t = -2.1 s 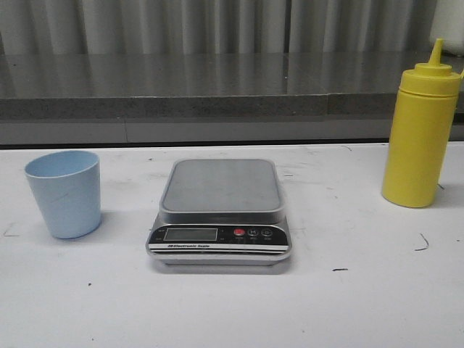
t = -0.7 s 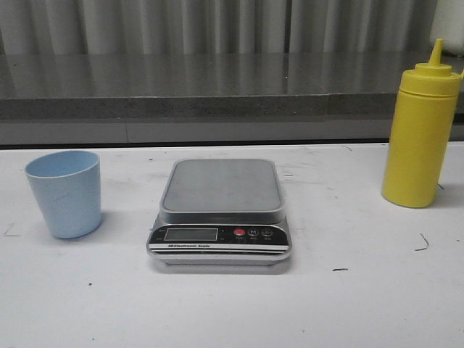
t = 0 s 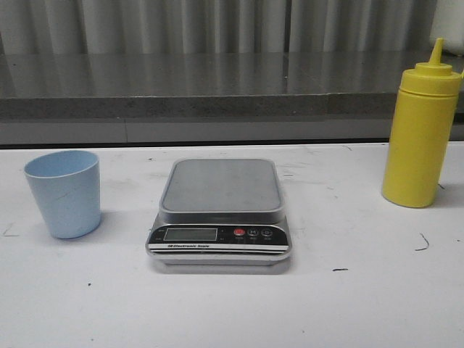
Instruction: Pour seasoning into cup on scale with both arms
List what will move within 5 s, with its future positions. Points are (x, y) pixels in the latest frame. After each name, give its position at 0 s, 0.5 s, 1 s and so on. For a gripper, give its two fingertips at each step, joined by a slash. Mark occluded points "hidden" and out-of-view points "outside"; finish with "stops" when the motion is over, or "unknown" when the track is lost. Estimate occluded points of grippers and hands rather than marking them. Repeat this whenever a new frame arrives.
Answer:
light blue cup: (65, 194) (65, 194) (65, 194) (65, 194) (67, 193) (116, 129) (207, 115) (217, 144) (215, 149) stops
robot's left gripper: outside outside outside (16, 160)/(54, 163) (39, 181)/(48, 181) (84, 124)/(86, 125) (182, 108)/(184, 108) (190, 139)/(191, 139) (181, 140)/(199, 140) (169, 74)/(199, 74) outside

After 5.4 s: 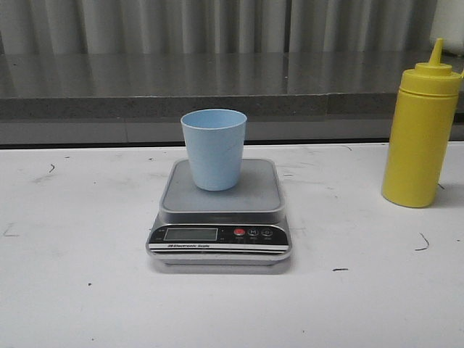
yellow squeeze bottle: (420, 133) (420, 133) (420, 133) (420, 133) (420, 133) (420, 133) (420, 132) (398, 115) (350, 79) (304, 45) (313, 40)
robot's right gripper: outside outside outside (445, 114)/outside (406, 144)/(460, 142) (395, 161)/(446, 160) (383, 126)/(432, 127) (385, 127)/(424, 125) (364, 99)/(387, 68) (291, 76)/(293, 40) (320, 66)/(309, 30)

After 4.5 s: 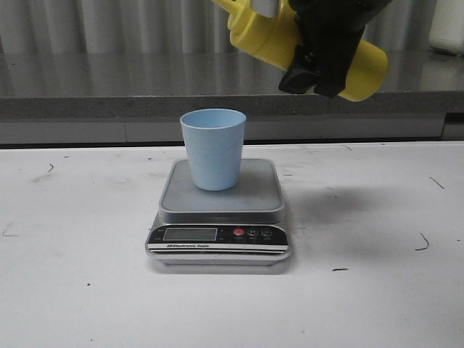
yellow squeeze bottle: (304, 46) (313, 40) (315, 37) (318, 37) (352, 46) (405, 63) (398, 104) (388, 128) (390, 135) stops
robot's right gripper: (291, 76)/(294, 39) (320, 67)/(310, 31) (315, 61)/(295, 28) (311, 63)/(302, 26) (347, 42)/(370, 11) (376, 63)/(411, 49) (362, 106)/(395, 98) (354, 130)/(386, 125) (362, 127)/(405, 121) (421, 121)/outside outside

